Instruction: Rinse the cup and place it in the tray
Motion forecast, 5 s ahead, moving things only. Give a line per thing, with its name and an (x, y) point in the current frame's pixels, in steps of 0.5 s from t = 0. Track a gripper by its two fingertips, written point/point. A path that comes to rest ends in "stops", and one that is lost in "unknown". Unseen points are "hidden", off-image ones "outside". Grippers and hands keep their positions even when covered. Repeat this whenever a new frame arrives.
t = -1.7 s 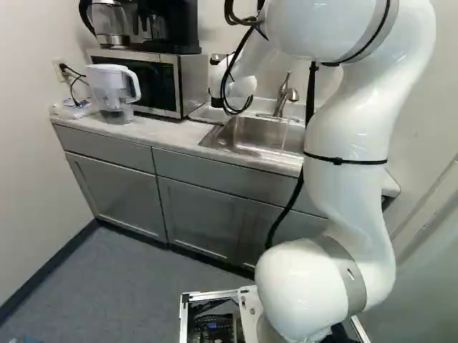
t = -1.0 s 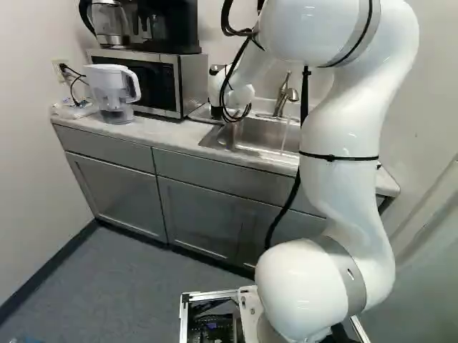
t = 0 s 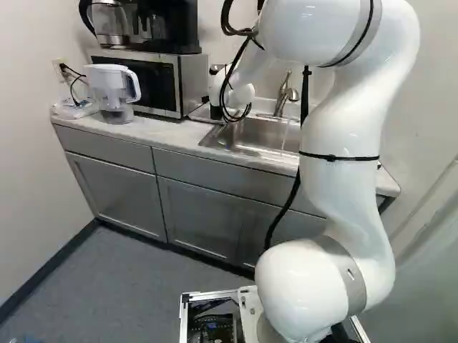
black gripper with orange tips: (205, 97)/(232, 101) (206, 92)/(233, 95) (206, 86)/(234, 89) (209, 79)/(237, 83) (217, 74)/(245, 78) (227, 73)/(255, 78) (238, 74)/(266, 79) (248, 75)/(276, 81) (250, 73)/(278, 80) (253, 68)/(281, 77) (256, 65)/(284, 76)

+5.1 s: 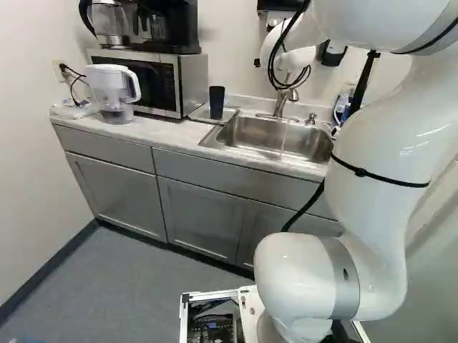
black gripper with orange tips: (257, 64)/(284, 76) (260, 65)/(286, 78) (263, 65)/(288, 79) (263, 65)/(288, 79) (262, 66)/(287, 80) (261, 68)/(287, 81) (261, 69)/(287, 82) (260, 70)/(287, 84) stops

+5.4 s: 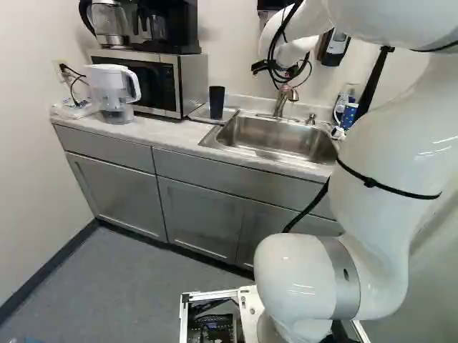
black gripper with orange tips: (255, 75)/(285, 89) (252, 80)/(283, 92) (250, 86)/(283, 95) (251, 94)/(285, 100) (255, 100)/(289, 104) (259, 105)/(294, 108) (264, 110)/(298, 112) (272, 112)/(307, 114) (276, 112)/(311, 116) (276, 109)/(311, 111) (276, 98)/(311, 102)

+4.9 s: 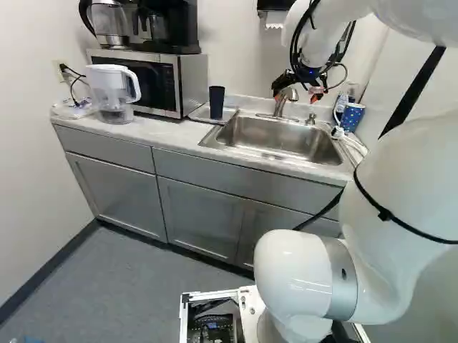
black gripper with orange tips: (276, 100)/(311, 104) (276, 91)/(310, 94) (274, 89)/(307, 92) (273, 88)/(305, 90) (273, 84)/(305, 87) (273, 77)/(303, 81) (270, 69)/(298, 77) (266, 66)/(292, 77) (262, 64)/(288, 76) (260, 64)/(286, 76) (260, 68)/(286, 79)

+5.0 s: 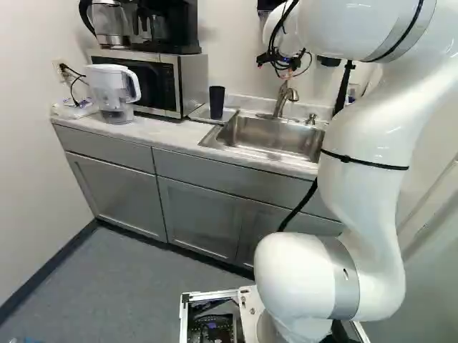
black gripper with orange tips: (260, 68)/(286, 79) (259, 71)/(286, 81) (259, 71)/(286, 81) (259, 73)/(286, 82) (259, 74)/(286, 82) (259, 73)/(286, 81) (258, 71)/(285, 81) (256, 73)/(284, 83) (253, 76)/(284, 84) (252, 81)/(285, 87) (254, 89)/(288, 92)

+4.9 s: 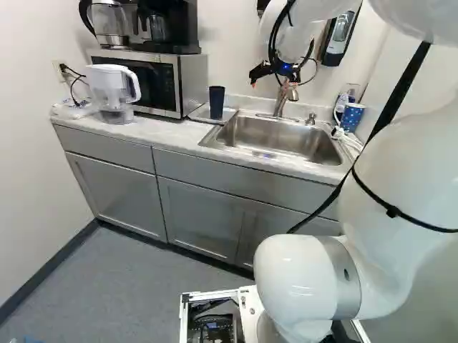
metal faucet handle: (286, 84) (286, 84) (286, 84) (286, 84) (286, 84) (286, 84) (285, 84) (284, 83) (282, 82) (279, 80) (276, 78)
black gripper with orange tips: (253, 87)/(288, 91) (255, 94)/(291, 98) (260, 102)/(296, 106) (266, 107)/(302, 110) (271, 110)/(306, 114) stops

